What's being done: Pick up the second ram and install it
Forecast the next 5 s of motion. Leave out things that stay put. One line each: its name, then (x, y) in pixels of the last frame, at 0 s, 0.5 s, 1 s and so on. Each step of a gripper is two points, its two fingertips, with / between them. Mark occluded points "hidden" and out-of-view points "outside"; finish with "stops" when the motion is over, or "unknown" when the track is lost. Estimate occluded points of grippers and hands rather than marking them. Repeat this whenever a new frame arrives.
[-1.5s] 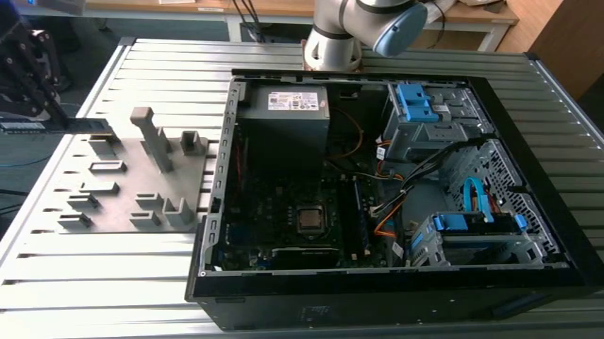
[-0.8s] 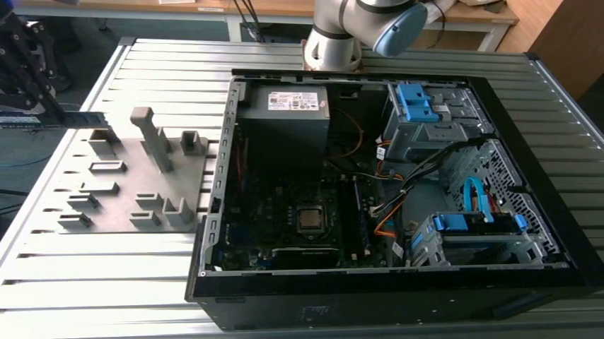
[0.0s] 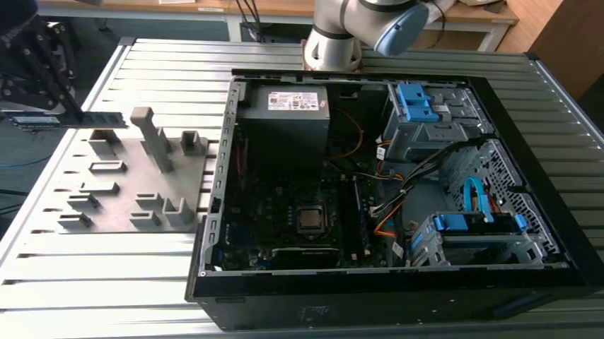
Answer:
blue RAM stick: (66, 121) (83, 121) (99, 121) (116, 121) (133, 121) (145, 121) (157, 121) (169, 121) (184, 121) (194, 121) (205, 121)
gripper: (73, 119)/(72, 121) (93, 119)/(91, 121) (110, 119)/(109, 122) (127, 120)/(126, 122) (141, 120)/(140, 122) (154, 120)/(154, 122) (168, 120)/(167, 122) (179, 120)/(179, 122) (191, 120)/(190, 123) (201, 121)/(201, 123) (212, 121)/(211, 123)

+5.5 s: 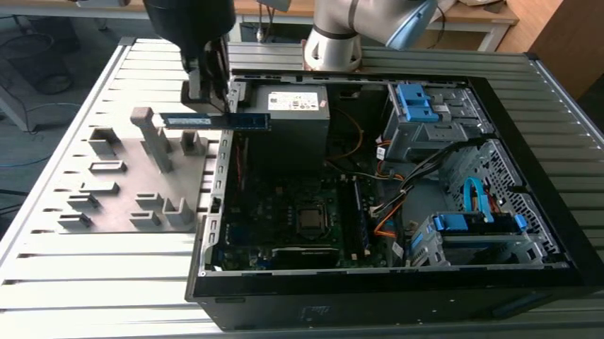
blue RAM stick: (216, 121) (226, 121) (236, 121) (247, 121) (258, 121) (268, 121) (277, 121) (289, 122) (299, 122) (309, 122) (318, 122)
gripper: (222, 121)/(222, 123) (232, 121)/(232, 123) (242, 121)/(242, 123) (252, 121)/(252, 123) (263, 121)/(263, 123) (273, 122)/(273, 124) (283, 122)/(283, 124) (294, 122)/(294, 124) (305, 122)/(305, 124) (314, 122)/(314, 124) (324, 122)/(324, 124)

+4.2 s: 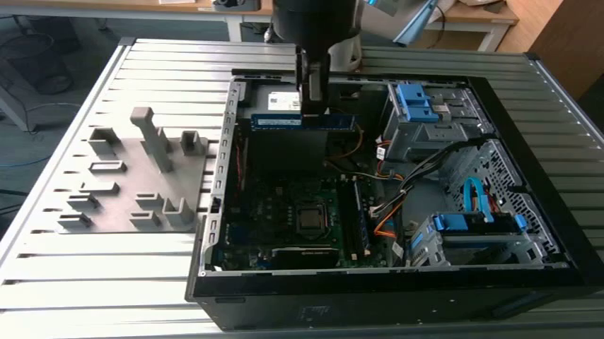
blue RAM stick: (303, 122) (312, 122) (322, 122) (331, 122) (341, 122) (351, 123) (360, 123) (360, 124) (360, 127) (359, 132) (358, 137)
gripper: (308, 122)/(309, 124) (318, 122)/(318, 124) (327, 122)/(327, 124) (336, 122)/(337, 124) (346, 122)/(346, 124) (356, 122)/(356, 125) (365, 123)/(365, 125) (365, 123)/(365, 125) (365, 126)/(366, 128) (365, 132)/(365, 134) (364, 136)/(365, 138)

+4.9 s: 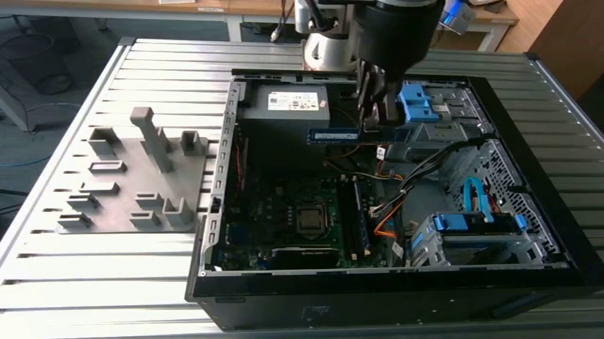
blue RAM stick: (358, 137) (357, 139) (357, 141) (357, 143) (357, 145) (356, 147) (356, 150) (355, 153) (354, 156) (353, 162) (351, 169)
gripper: (364, 135)/(365, 137) (364, 138)/(364, 140) (364, 140)/(364, 142) (364, 142)/(364, 144) (363, 144)/(364, 146) (363, 147)/(363, 149) (363, 149)/(363, 151) (362, 151)/(363, 153) (362, 155)/(362, 157) (360, 161)/(360, 163) (358, 168)/(358, 171)

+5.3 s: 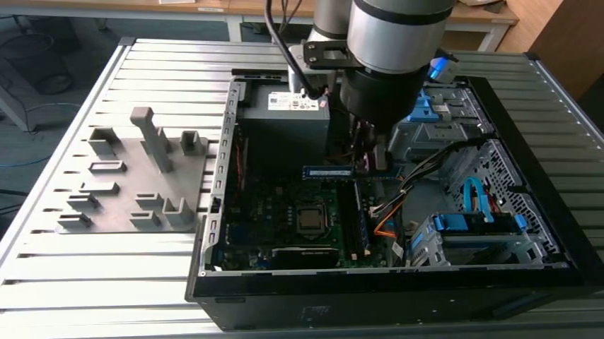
blue RAM stick: (350, 173) (349, 177) (349, 181) (348, 185) (347, 188) (347, 190) (347, 192) (346, 194) stops
gripper: (358, 172)/(358, 174) (357, 176)/(357, 178) (356, 180)/(357, 183) (355, 184)/(356, 186) (355, 187)/(355, 189) (355, 189)/(355, 191) (354, 191)/(355, 194) (354, 193)/(354, 196) (354, 195)/(354, 197) stops

